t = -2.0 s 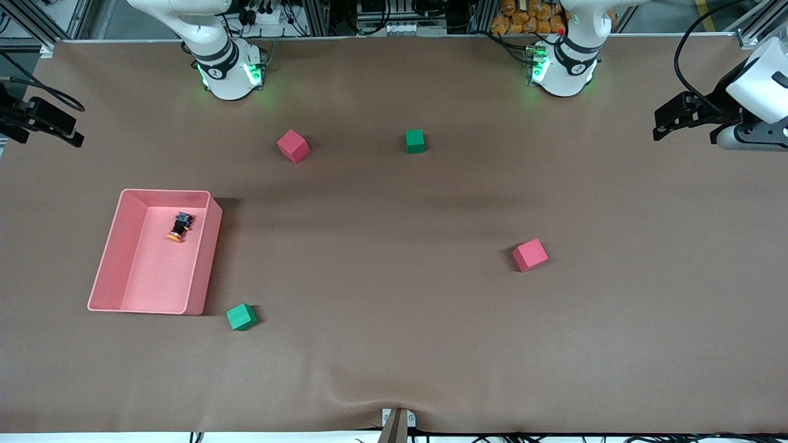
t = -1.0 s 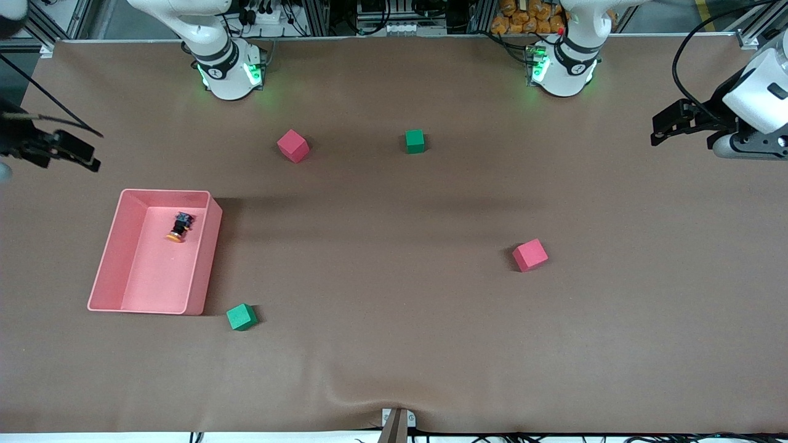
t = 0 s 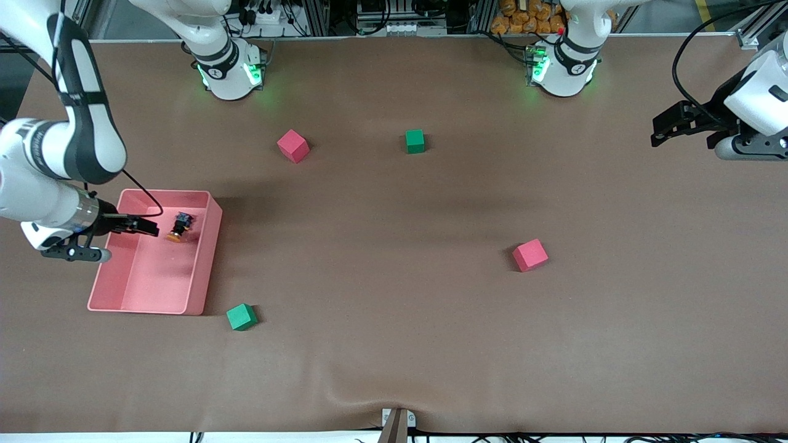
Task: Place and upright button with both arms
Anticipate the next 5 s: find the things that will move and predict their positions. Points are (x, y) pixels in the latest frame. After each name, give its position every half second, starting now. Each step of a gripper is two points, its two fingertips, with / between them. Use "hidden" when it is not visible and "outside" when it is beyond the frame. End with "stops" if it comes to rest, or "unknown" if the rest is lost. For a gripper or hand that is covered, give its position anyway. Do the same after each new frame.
robot's left gripper: (654, 143)/(706, 144) (654, 144)/(706, 144) (654, 144)/(706, 145) (653, 142)/(705, 143) (652, 143)/(703, 144) (652, 145)/(703, 146) (654, 145)/(704, 145) (665, 144)/(716, 144) (668, 142)/(719, 143) stops
robot's right gripper: (122, 232)/(156, 234) (145, 233)/(176, 235) (146, 233)/(177, 235) (151, 234)/(181, 236) (156, 235)/(186, 237) (156, 235)/(187, 236) (154, 230)/(184, 230) (154, 229)/(184, 229) (147, 227)/(176, 228) stops

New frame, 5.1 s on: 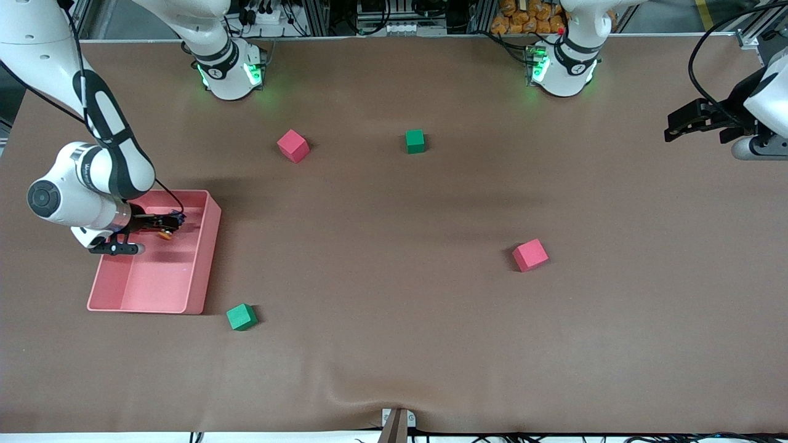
black push button with orange cap: (171, 225) (171, 225) (170, 225) (168, 225) (167, 225) (167, 225) (171, 225) (203, 234) (234, 243) (260, 250) hidden
robot's right gripper: (145, 226)/(175, 227) (144, 227)/(174, 226) (143, 228)/(173, 226) (146, 231)/(176, 228) (149, 232)/(180, 228) (154, 228)/(182, 224) (163, 227)/(176, 225) (143, 235)/(157, 233) (152, 263)/(168, 257) (270, 251)/(284, 243) (346, 234)/(361, 228)

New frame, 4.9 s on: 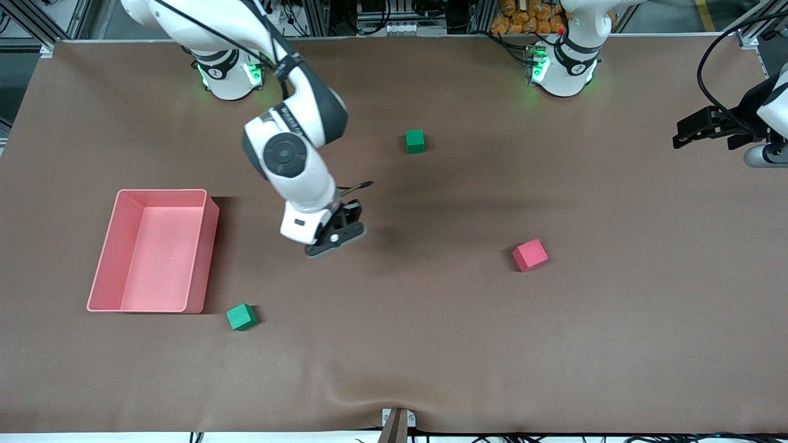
robot's left gripper: (677, 144)/(727, 144) (677, 144)/(728, 144) (677, 144)/(728, 144) (676, 145)/(727, 145) (674, 148)/(724, 148) (672, 150)/(722, 150) (664, 154)/(712, 155) (595, 166)/(641, 165) (517, 179)/(559, 180) (441, 192)/(478, 195) (414, 213)/(447, 220)
robot's right gripper: (332, 236)/(346, 230) (376, 234)/(391, 230) (396, 245)/(409, 242) (403, 243)/(416, 240) (410, 234)/(423, 231) (405, 237)/(432, 230) (376, 251)/(413, 244) (285, 259)/(326, 252) (177, 236)/(221, 229) (63, 197)/(114, 190) (25, 160)/(77, 155)

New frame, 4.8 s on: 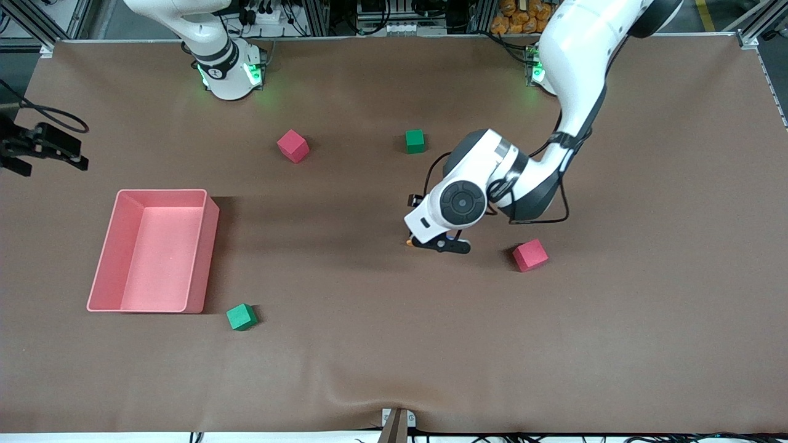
black push button with orange cap: (416, 231) hidden hidden hidden hidden hidden hidden hidden hidden (402, 241) (393, 233)
robot's left gripper: (419, 204)/(454, 209) (404, 218)/(436, 225) (404, 219)/(431, 227) (408, 220)/(430, 226) (408, 220)/(427, 224) (409, 221)/(423, 224) (407, 222)/(421, 224) (392, 225)/(406, 223) (392, 238)/(406, 232) (385, 238)/(396, 229) (380, 235)/(391, 227)
robot's right gripper: (32, 173)/(84, 167) (29, 144)/(80, 142) (22, 142)/(73, 142) (9, 140)/(62, 141) (9, 142)/(63, 142) stops

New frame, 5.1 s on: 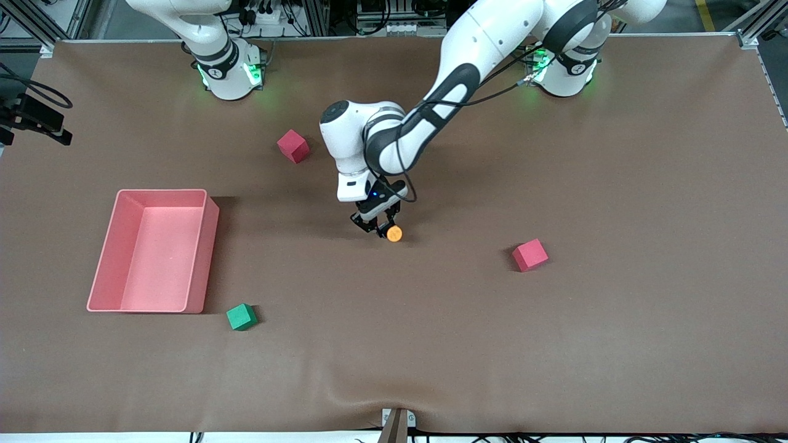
robot's left gripper: (380, 235)/(392, 227) (375, 237)/(387, 230) (381, 241)/(394, 236) (388, 248)/(401, 243) (385, 249)/(405, 241) (370, 242)/(399, 230) (366, 234)/(393, 217) (359, 227)/(385, 207) (368, 231)/(392, 206) (389, 246)/(410, 217) (426, 250)/(451, 219)
robot's right gripper: (15, 143)/(68, 143) (18, 144)/(72, 143) (19, 146)/(72, 145) (20, 147)/(73, 146) (25, 148)/(78, 146) (25, 148)/(78, 146) (25, 148)/(78, 147) (24, 148)/(76, 149) (19, 155)/(72, 156) (20, 163)/(74, 164) (22, 164)/(76, 166)

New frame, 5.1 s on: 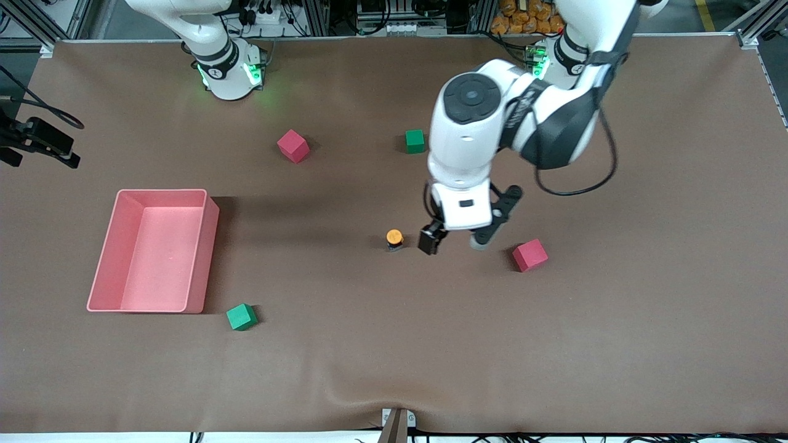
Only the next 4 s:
robot's left gripper: (435, 251)/(460, 219) (518, 251)/(549, 220) (629, 238)/(663, 208) (689, 203)/(732, 180) (707, 160)/(760, 144) (703, 141)/(760, 134) (664, 149)/(718, 146) (652, 143)/(706, 143) (659, 146)/(712, 146)

